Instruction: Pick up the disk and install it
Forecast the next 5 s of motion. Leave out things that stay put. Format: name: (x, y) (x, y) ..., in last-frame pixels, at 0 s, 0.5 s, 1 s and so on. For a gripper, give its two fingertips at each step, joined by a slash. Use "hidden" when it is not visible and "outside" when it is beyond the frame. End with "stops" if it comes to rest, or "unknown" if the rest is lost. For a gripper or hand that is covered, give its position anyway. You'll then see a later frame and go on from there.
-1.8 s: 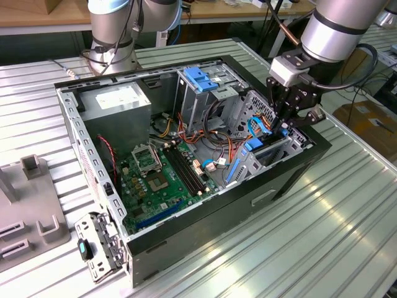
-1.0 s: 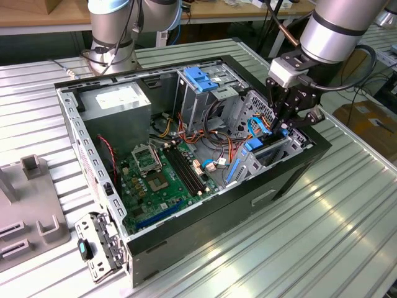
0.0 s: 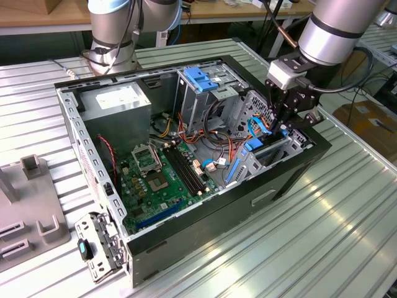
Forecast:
gripper: (275, 130)/(277, 132) (275, 130)/(277, 132) (275, 130)/(277, 132) (275, 130)/(277, 132) (273, 129)/(278, 134) (273, 127)/(280, 133) (277, 121)/(284, 128) (278, 119)/(285, 126) (275, 120)/(282, 127) (273, 121)/(280, 128) (272, 121)/(280, 128)

